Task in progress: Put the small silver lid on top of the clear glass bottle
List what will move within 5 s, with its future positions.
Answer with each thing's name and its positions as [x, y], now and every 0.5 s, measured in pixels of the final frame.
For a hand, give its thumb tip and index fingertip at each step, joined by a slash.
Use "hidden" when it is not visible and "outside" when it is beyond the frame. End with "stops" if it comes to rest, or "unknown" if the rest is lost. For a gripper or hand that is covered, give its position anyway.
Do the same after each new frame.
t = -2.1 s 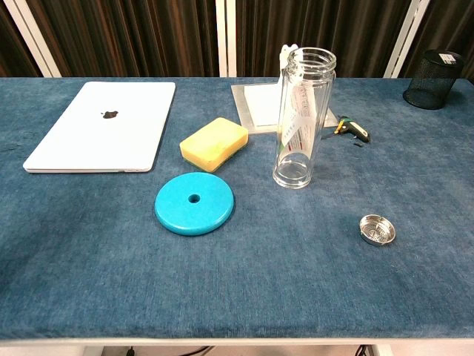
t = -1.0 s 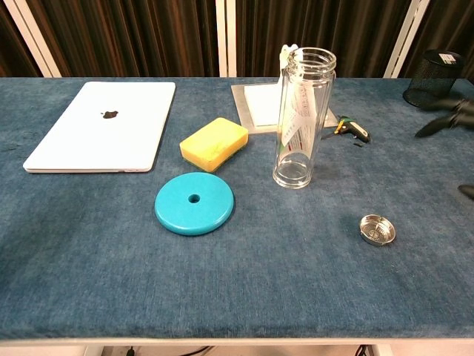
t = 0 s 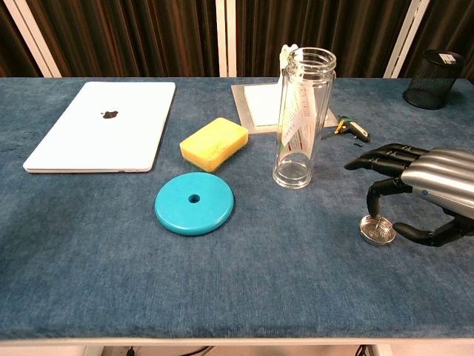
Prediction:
small silver strainer lid: [377, 230] [379, 231] [382, 233] [383, 234] [383, 233] [393, 193] [383, 89] [352, 32] [329, 36] [320, 44] [313, 50]
black and silver robot hand: [394, 226]/[374, 216] [393, 228]/[378, 221] [389, 226]/[381, 223] [387, 228]/[381, 225] [385, 228]/[381, 225] [397, 188]/[392, 185] [389, 79]/[384, 76] [358, 21]/[354, 16] [333, 24]/[330, 20] [323, 31]/[320, 28] [315, 36]/[312, 34]

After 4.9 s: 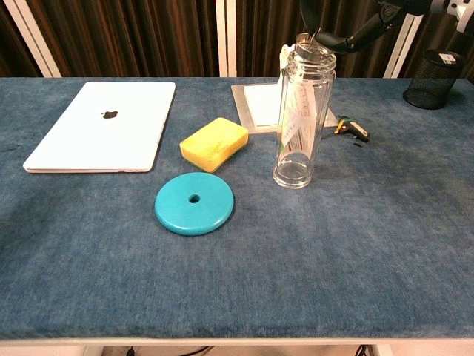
small silver strainer lid: [313, 49] [313, 53] [310, 57] [310, 64] [312, 66] [315, 69] [314, 67] [312, 67] [311, 71] stops
black and silver robot hand: [315, 36]/[312, 33] [314, 39]/[310, 36] [311, 44]/[307, 42] [311, 50]/[308, 48] [310, 53]/[307, 51] [312, 56]/[308, 54] [314, 55]/[309, 54] [314, 53]/[308, 49] [322, 49]/[306, 8] [399, 35]/[399, 0] outside

